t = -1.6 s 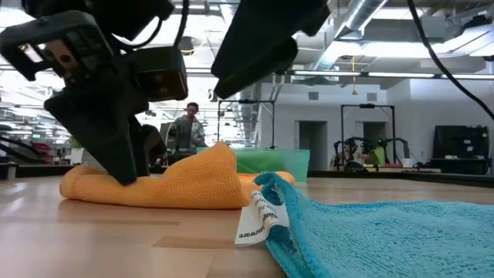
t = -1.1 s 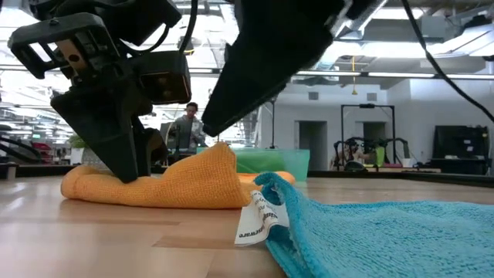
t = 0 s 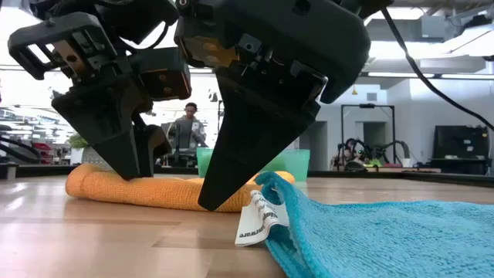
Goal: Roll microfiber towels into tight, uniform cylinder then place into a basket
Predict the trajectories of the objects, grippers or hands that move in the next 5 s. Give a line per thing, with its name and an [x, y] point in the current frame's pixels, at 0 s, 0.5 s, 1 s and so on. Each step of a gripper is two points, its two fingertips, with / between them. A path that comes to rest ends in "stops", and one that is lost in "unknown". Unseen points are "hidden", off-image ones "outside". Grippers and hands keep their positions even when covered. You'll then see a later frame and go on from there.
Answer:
orange microfiber towel: [179, 191] [178, 189] [185, 185] [191, 180] [198, 176] [208, 174] [213, 175] [219, 176] stops
robot's left gripper: [149, 193]/[135, 181] [133, 140]/[119, 128] [104, 126]/[78, 117] [96, 161]/[59, 158] [121, 163]/[92, 162] [150, 157]/[130, 159] [171, 162]/[159, 164] [170, 189]/[160, 191] [168, 190]/[164, 189] [157, 197]/[161, 191] [160, 198]/[165, 189]
robot's right gripper: [211, 219]/[218, 209] [210, 211]/[211, 211] [177, 177]/[178, 178] [184, 181]/[185, 181] [172, 152]/[173, 152] [172, 150]/[173, 150] [179, 155]/[182, 158] [186, 151]/[196, 157] [270, 112]/[278, 116] [295, 37]/[298, 44] [261, 69]/[268, 87]

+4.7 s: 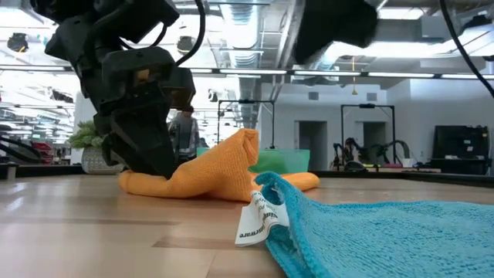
orange microfiber towel: [218, 175] [218, 175] [218, 182] [208, 187] [193, 185] [178, 182] [165, 181] [166, 185] [166, 186] [168, 187] [178, 189]
robot's left gripper: [158, 198]/[164, 191] [159, 198]/[165, 189] [160, 195]/[164, 186] [154, 190]/[154, 181] [108, 165]/[100, 157] [101, 131]/[82, 124] [71, 120]/[34, 109] [80, 121]/[37, 112] [82, 128]/[37, 115] [107, 138]/[73, 129] [131, 166]/[106, 164]
robot's right gripper: [298, 57]/[302, 65] [217, 52]/[228, 78] [225, 163]/[233, 159] [227, 214]/[240, 204] [235, 218]/[237, 217] [159, 138]/[162, 140] [172, 163]/[175, 166] [170, 191]/[174, 194] [166, 188]/[170, 191] stops

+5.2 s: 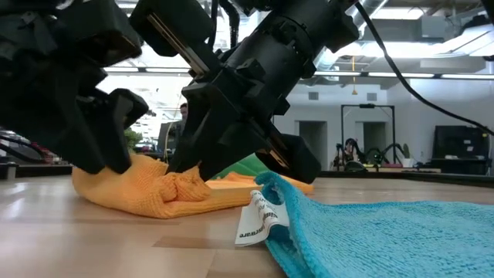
orange microfiber towel: [182, 190] [202, 190] [203, 179] [205, 178] [205, 178] [204, 183] [201, 185] [203, 185] [214, 188] [216, 188] [213, 182]
robot's left gripper: [130, 170]/[105, 170] [149, 175]/[133, 173] [148, 178]/[132, 176] [151, 182]/[145, 173] [151, 181]/[144, 172] [150, 182]/[143, 172] [142, 183]/[137, 171] [134, 165]/[127, 153] [123, 123]/[110, 110] [159, 111]/[144, 99] [116, 107]/[84, 93]
robot's right gripper: [167, 189]/[171, 191] [152, 178]/[184, 200] [227, 100]/[250, 120] [226, 83]/[235, 99] [186, 75]/[199, 93] [160, 142]/[180, 146] [178, 202]/[203, 196] [205, 211]/[207, 211] [210, 208]/[213, 209] [211, 198]/[213, 198] [198, 166]/[200, 168]

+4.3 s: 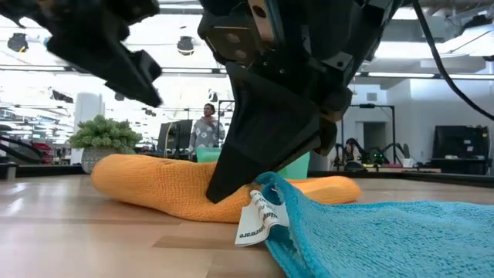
orange microfiber towel: [218, 191] [214, 185] [211, 179] [212, 179] [223, 183] [223, 183] [221, 186] [223, 187] [230, 188] [228, 178] [226, 178]
robot's left gripper: [158, 104]/[143, 94] [115, 108]/[83, 92] [116, 107]/[85, 91] [113, 159]/[78, 149] [136, 149]/[107, 139] [164, 147]/[142, 137] [115, 143]/[85, 133] [157, 159]/[149, 157] [155, 201]/[151, 201] [143, 218]/[140, 218] [143, 219]/[141, 219]
robot's right gripper: [219, 205]/[220, 205] [206, 177]/[208, 178] [156, 120]/[158, 123] [164, 135]/[166, 137] [193, 157]/[195, 159] [180, 155]/[183, 158] [189, 163]/[192, 165] [189, 166]/[192, 168] [173, 159]/[204, 182] [223, 96]/[264, 126] [266, 117]/[313, 147]

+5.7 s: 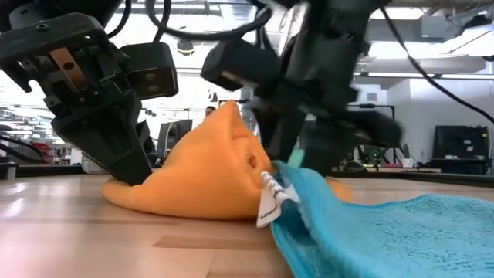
orange microfiber towel: [218, 173] [218, 173] [222, 172] [222, 172] [222, 172] [222, 172] [222, 176] [219, 182] [214, 181] [212, 179] [206, 180]
robot's left gripper: [142, 211]/[140, 210] [165, 198]/[166, 197] [177, 194]/[178, 193] [179, 192]/[180, 191] [178, 193]/[180, 191] [177, 193]/[178, 192] [177, 194]/[178, 193] [174, 195]/[175, 194] [167, 179]/[167, 178] [145, 150]/[145, 149] [131, 134]/[130, 133]
robot's right gripper: [268, 202]/[299, 208] [251, 191]/[267, 192] [254, 166]/[267, 167] [277, 108]/[285, 111] [380, 120]/[373, 126] [306, 126]/[291, 119] [265, 127]/[250, 118] [287, 192]/[269, 173] [263, 215]/[262, 203] [256, 205]/[256, 204] [205, 189]/[208, 191]

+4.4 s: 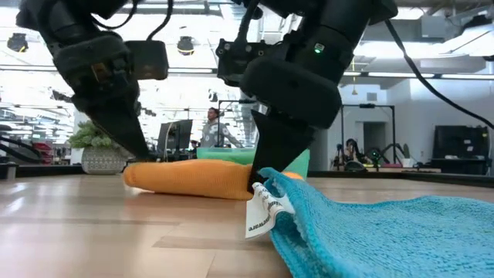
orange microfiber towel: [213, 179] [207, 180] [202, 181] [205, 180] [211, 179] [224, 180] [221, 182] stops
robot's left gripper: [148, 159]/[147, 159] [132, 129]/[131, 128] [119, 158]/[116, 157] [105, 193]/[105, 193] [145, 170]/[145, 170] [164, 162]/[164, 162] [149, 168]/[149, 168] [130, 180]/[130, 180] [128, 181]/[128, 181] [125, 182]/[125, 182] [124, 179]/[124, 179]
robot's right gripper: [258, 205]/[258, 204] [212, 192]/[214, 193] [190, 180]/[193, 182] [176, 167]/[179, 170] [186, 175]/[189, 178] [181, 170]/[193, 180] [167, 154]/[204, 186] [183, 108]/[213, 143] [290, 103]/[302, 113] [343, 123]/[345, 126] [257, 145]/[258, 147]

